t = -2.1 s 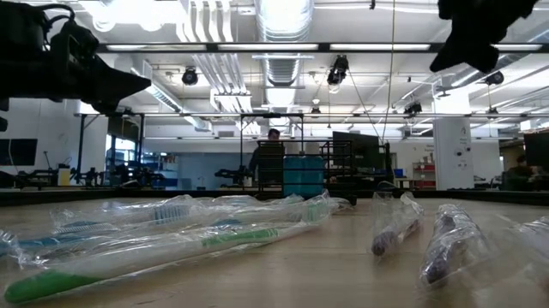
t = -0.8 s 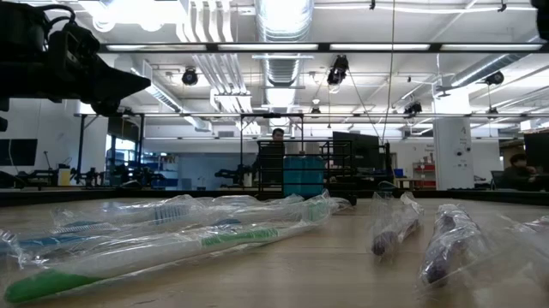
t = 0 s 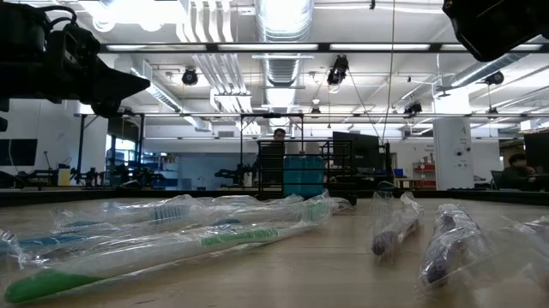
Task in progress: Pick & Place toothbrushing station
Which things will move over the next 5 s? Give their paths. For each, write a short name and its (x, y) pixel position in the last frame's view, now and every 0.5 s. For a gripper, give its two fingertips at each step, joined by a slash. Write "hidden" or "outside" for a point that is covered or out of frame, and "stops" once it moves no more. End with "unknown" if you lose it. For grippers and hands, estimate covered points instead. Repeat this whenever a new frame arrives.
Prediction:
wrapped orange and white toothbrush: (534, 237) (534, 237) (517, 231) (500, 224) (493, 222) (493, 222) (488, 222) (445, 164) (395, 66) (405, 44) (416, 22)
wrapped purple and white toothbrush: (397, 226) (397, 226) (391, 226) (385, 225) (383, 225) (383, 225) (374, 228) (365, 231) stops
wrapped purple and white toothbrush: (446, 245) (446, 245) (447, 246) (449, 248) (449, 249) (449, 249) (465, 254) (480, 259) stops
robot's right gripper: outside outside outside (464, 206)/(478, 205) (433, 139)/(450, 151) (440, 202)/(461, 201) (476, 237)/(485, 232) (436, 177)/(437, 177) (367, 30)/(367, 30) outside outside

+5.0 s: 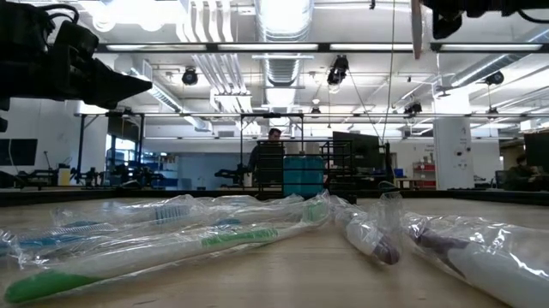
wrapped orange and white toothbrush: (416, 22) (445, 28) (456, 41) (452, 48) (447, 54) (437, 41) (399, 26) (356, 43) (336, 77) (329, 109) (327, 124)
robot's right gripper: outside outside (457, 22)/(456, 22) (450, 45)/(449, 45) (447, 49)/(446, 49) (440, 22)/(439, 22) outside (347, 28)/(347, 29) (326, 78)/(326, 79) (324, 108)/(324, 108) (323, 124)/(323, 125)

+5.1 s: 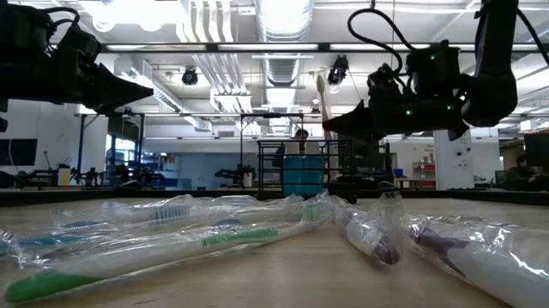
wrapped orange and white toothbrush: (327, 126) (327, 132) (328, 139) stops
robot's left gripper: (151, 99)/(150, 99) (151, 99)/(150, 99) (151, 99)/(150, 99) (151, 99)/(150, 99) (151, 99)/(150, 99) (151, 99)/(150, 99) (151, 99)/(150, 99) (151, 99)/(150, 99) (153, 88)/(153, 88) (188, 58)/(188, 57) (219, 117)/(219, 117)
robot's right gripper: (323, 125)/(323, 125) (324, 134)/(324, 135) (324, 140)/(325, 141) (324, 133)/(325, 137) (333, 79)/(333, 85) (388, 35)/(387, 38) (415, 42)/(415, 42) (424, 53)/(424, 54) (424, 63)/(424, 63) (424, 65)/(423, 65) (423, 70)/(423, 70)

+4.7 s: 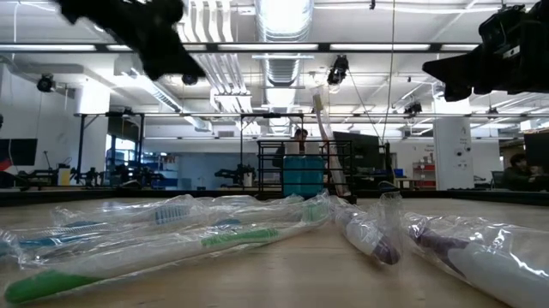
wrapped blue and white toothbrush: (178, 206) (178, 206) (178, 206) (178, 206) (170, 207) (158, 206) (148, 164) (137, 112) (126, 60) (129, 97) (157, 79)
robot's left gripper: (206, 81)/(206, 81) (221, 138)/(221, 137) (206, 173)/(212, 164) (219, 206)/(228, 204) (203, 209)/(209, 213) (208, 211)/(208, 211) (231, 93)/(231, 93) outside (137, 30)/(137, 30) (142, 75)/(142, 75) (149, 53)/(148, 53)

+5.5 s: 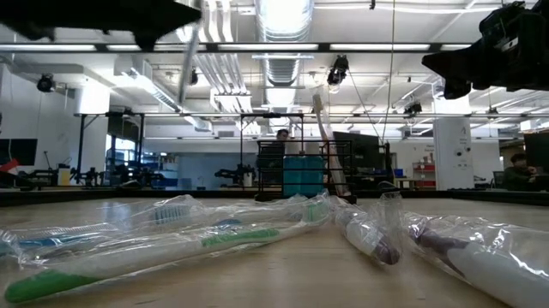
wrapped blue and white toothbrush: (190, 48) (263, 69) (289, 91) (284, 114) (280, 131) (279, 137) (278, 143) (277, 146) stops
robot's left gripper: (207, 23)/(207, 23) (283, 35)/(283, 35) (297, 66)/(297, 66) (284, 82)/(284, 82) (290, 108)/(290, 108) (288, 118)/(288, 118) (287, 119)/(289, 113) (271, 96)/(275, 88) (217, 60)/(215, 50) (174, 55)/(174, 55) (163, 76)/(163, 76)

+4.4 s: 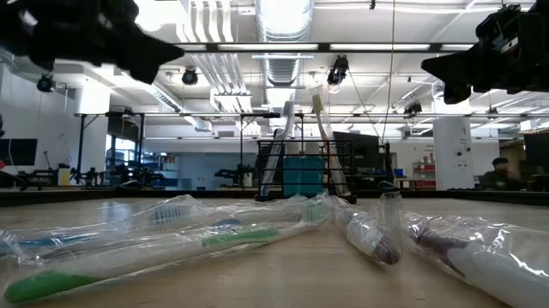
wrapped blue and white toothbrush: (94, 231) (94, 231) (94, 231) (94, 231) (94, 231) (94, 231) (94, 231) (94, 232) (92, 233) (88, 210) (90, 108)
robot's left gripper: (180, 48)/(180, 47) (165, 72)/(165, 72) (157, 87)/(157, 87) (158, 81)/(157, 80) (183, 28)/(183, 28) (190, 34)/(190, 33) (129, 119)/(128, 114) (129, 165)/(132, 146) (130, 220)/(134, 223) (75, 261)/(66, 276) (86, 118)/(85, 117)
robot's right gripper: (422, 64)/(422, 64) (422, 64)/(422, 64) (422, 64)/(422, 64) (422, 64)/(422, 64) (422, 65)/(422, 65) (422, 69)/(422, 70) (422, 71)/(422, 71) (422, 78)/(422, 79) (422, 71)/(422, 72) stops

